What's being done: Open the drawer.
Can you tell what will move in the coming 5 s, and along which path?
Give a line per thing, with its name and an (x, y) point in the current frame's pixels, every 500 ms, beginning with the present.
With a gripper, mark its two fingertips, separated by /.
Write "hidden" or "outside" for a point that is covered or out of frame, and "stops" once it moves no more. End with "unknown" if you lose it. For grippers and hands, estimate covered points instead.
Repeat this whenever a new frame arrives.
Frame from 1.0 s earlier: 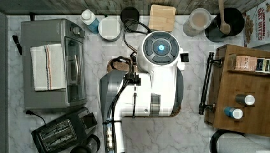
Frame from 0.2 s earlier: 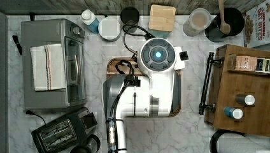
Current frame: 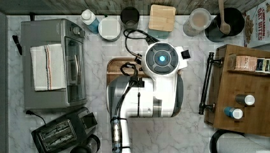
gripper: (163, 73)/(144, 63) (176, 75)/(158, 66) (195, 73)/(176, 67) (214, 70)/(194, 63) (223, 74)/(203, 69) (221, 82)/(202, 77) (217, 85)/(198, 80) (217, 81)/(198, 76) (214, 82)/(196, 77) (208, 88)/(192, 83) (208, 87)/(191, 82)

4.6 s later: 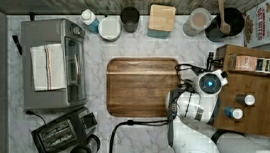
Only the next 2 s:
wooden drawer with black handle: (235, 89) (233, 89) (231, 89) (218, 86) (200, 83)
gripper: (208, 89)/(191, 84) (207, 87)/(191, 81) (204, 86)/(189, 78) (191, 83)/(175, 77) (170, 79)/(154, 73)

